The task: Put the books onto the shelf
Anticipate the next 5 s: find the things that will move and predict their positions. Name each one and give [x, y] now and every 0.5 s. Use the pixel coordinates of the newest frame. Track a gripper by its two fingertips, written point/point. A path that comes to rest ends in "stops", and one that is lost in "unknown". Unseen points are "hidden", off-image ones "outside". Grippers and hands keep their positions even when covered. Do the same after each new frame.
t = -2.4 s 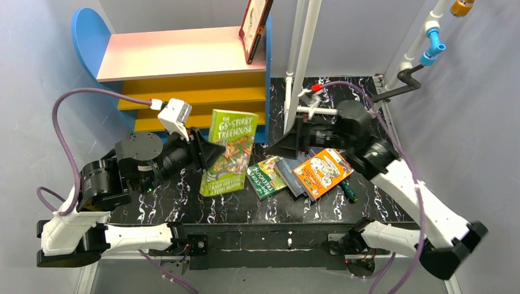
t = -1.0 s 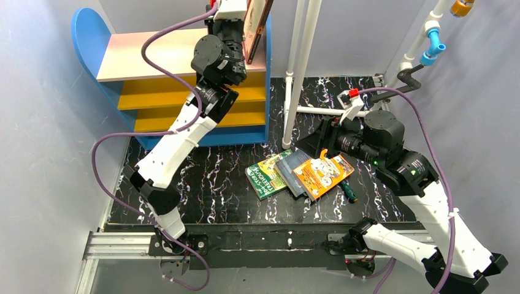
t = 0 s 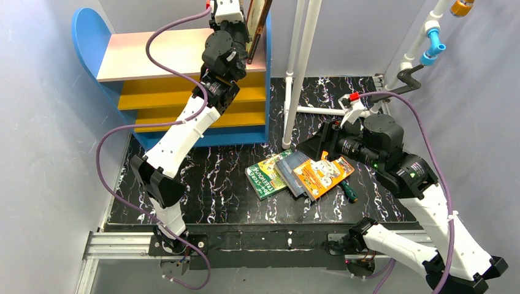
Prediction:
robot's left gripper: [230, 12]/[237, 11] [239, 15]/[247, 14] [246, 17]/[253, 17] [248, 18]/[256, 18] [235, 18]/[261, 19] [237, 16]/[264, 19] [251, 17]/[258, 18] [254, 17]/[260, 19] [251, 17]/[258, 18] stops

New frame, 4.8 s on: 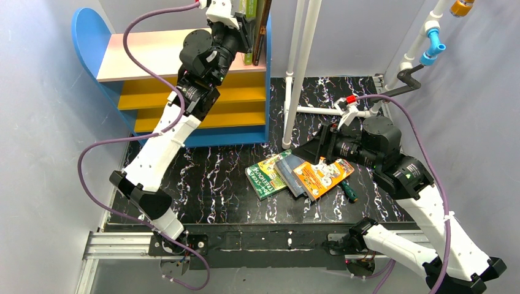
orange book: [323, 173] [323, 173] [323, 173] [323, 173] [323, 173] [322, 172] [322, 171] [323, 168] [325, 167] [319, 156] [299, 153]
robot's left gripper: [248, 17]/[254, 18] [248, 18]/[255, 19] [245, 25]/[265, 29] [219, 28]/[252, 35] [193, 95]/[223, 100] [207, 148]/[232, 151] [211, 156]/[235, 157] [214, 158]/[238, 158] [215, 159]/[239, 159] [219, 156]/[243, 155] [238, 158]/[256, 156]
robot's right gripper: [293, 150]/[303, 147] [293, 150]/[303, 147] [291, 151]/[302, 149] [308, 160]/[323, 164] [317, 184]/[334, 196] [313, 177]/[324, 193] [315, 180]/[324, 197] [315, 176]/[319, 188] [322, 178]/[323, 181] [315, 162]/[317, 164] [297, 169]/[299, 169]

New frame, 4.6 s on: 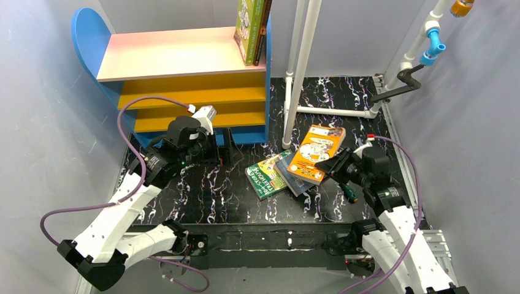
orange book: [318, 153] [295, 153] [284, 150] [273, 146] [252, 132] [217, 106] [186, 43] hidden [223, 18] [227, 21] [232, 22]
robot's left gripper: [220, 156]/[243, 156] [235, 157]/[254, 156] [240, 160]/[257, 159] [251, 157]/[263, 154] [252, 151]/[261, 150] [246, 149]/[249, 149] [196, 101]/[201, 102] [189, 44]/[196, 44] [200, 29]/[207, 28] [220, 35]/[227, 35] [226, 32]/[233, 33]
robot's right gripper: [317, 165]/[319, 167] [301, 168]/[302, 168] [284, 162]/[285, 162] [280, 158]/[281, 157] [275, 159]/[276, 158] [271, 155]/[277, 154] [296, 146]/[311, 145] [298, 147]/[314, 146] stops

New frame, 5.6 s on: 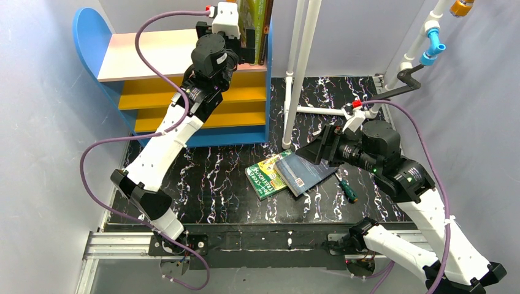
robot's left gripper: [220, 35]/[250, 38] [217, 34]/[250, 37] [226, 34]/[237, 34] [239, 29]/[248, 29] [236, 28]/[245, 29] [186, 31]/[197, 28] [201, 40]/[208, 38] [214, 41]/[220, 38] [224, 35]/[229, 33] [227, 36]/[234, 34] [210, 34]/[223, 31]
robot's right gripper: [297, 151]/[312, 151] [297, 151]/[312, 151] [298, 153]/[312, 153] [304, 156]/[318, 156] [300, 158]/[314, 158] [296, 157]/[309, 158] [296, 157]/[308, 157] [292, 157]/[305, 158] [288, 156]/[301, 158] stops

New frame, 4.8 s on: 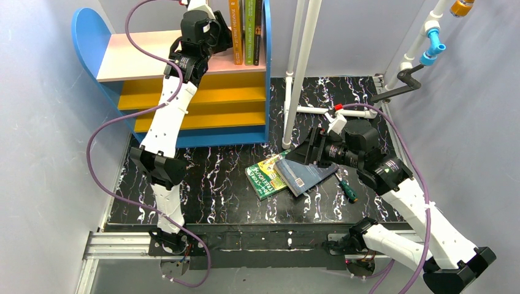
dark blue Nineteen Eighty-Four book: [306, 170] [306, 170] [306, 170] [306, 170] [305, 166] [308, 164] [286, 162] [265, 163] stops
robot's left gripper: [222, 36]/[231, 33] [205, 35]/[218, 32] [189, 89]/[207, 89] [201, 154]/[226, 153] [196, 162]/[223, 160] [191, 166]/[219, 163] [199, 156]/[228, 156] [226, 148]/[252, 145] [241, 147]/[262, 137] [236, 142]/[255, 126] [246, 153]/[258, 143]
robot's right gripper: [286, 155]/[299, 157] [291, 155]/[305, 159] [312, 183]/[329, 196] [304, 180]/[313, 194] [307, 173]/[309, 182] [310, 174]/[310, 174] [318, 170]/[319, 171] [280, 166]/[281, 166] [273, 171]/[275, 170] [269, 177]/[270, 176] [269, 175]/[270, 174]

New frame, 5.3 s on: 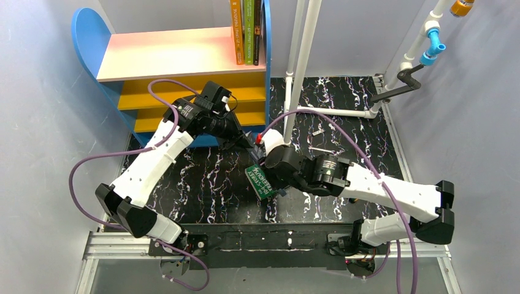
dark blue Nineteen Eighty-Four book: [263, 162] [252, 156] [264, 160] [270, 167] [275, 173] [275, 168] [275, 161] [276, 153] [253, 126] [220, 90] [187, 54]
robot's left gripper: [247, 149]/[251, 146] [238, 143]/[242, 142] [242, 149]/[245, 149] [248, 157]/[250, 159] [249, 155]/[249, 157] [247, 146]/[251, 151] [236, 146]/[252, 153] [258, 145]/[264, 146] [246, 137]/[249, 138] [183, 97]/[188, 97] [160, 50]/[166, 49]
robot's right gripper: [267, 176]/[274, 170] [260, 175]/[279, 165] [278, 159]/[290, 158] [276, 175]/[278, 166] [281, 181]/[278, 176] [281, 178]/[280, 176] [281, 163]/[281, 162] [279, 163]/[280, 162] [278, 158]/[281, 154] [288, 152]/[296, 147] [290, 154]/[299, 149]

